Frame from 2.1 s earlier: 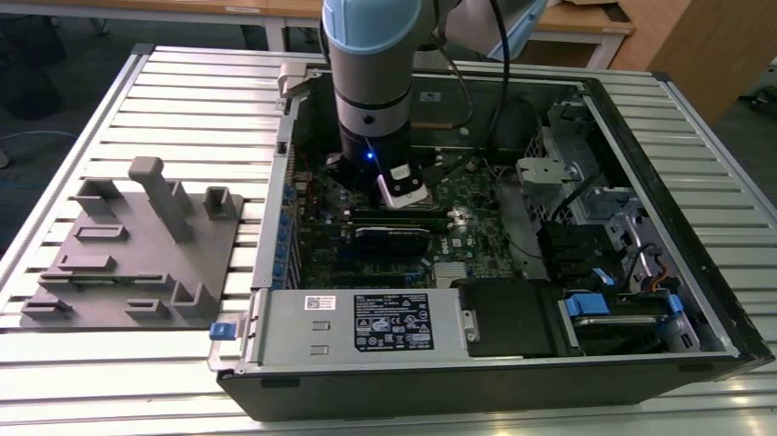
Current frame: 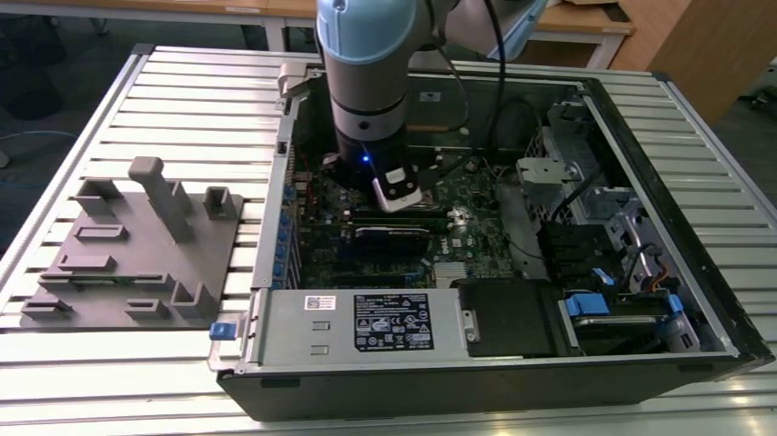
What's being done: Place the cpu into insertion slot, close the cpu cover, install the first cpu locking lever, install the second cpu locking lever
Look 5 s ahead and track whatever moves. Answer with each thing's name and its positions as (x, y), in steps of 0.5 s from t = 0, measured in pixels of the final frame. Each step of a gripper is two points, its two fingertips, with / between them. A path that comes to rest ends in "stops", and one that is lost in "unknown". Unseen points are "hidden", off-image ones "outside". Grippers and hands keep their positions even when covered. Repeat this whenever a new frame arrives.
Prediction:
gripper: (374, 209)/(374, 209) (373, 209)/(373, 209) (373, 210)/(373, 210) (373, 208)/(373, 208) (373, 204)/(373, 204) (373, 203)/(373, 203) (374, 199)/(374, 199) (378, 198)/(378, 198) (384, 198)/(384, 198) (392, 197)/(391, 197) (398, 196)/(398, 196)

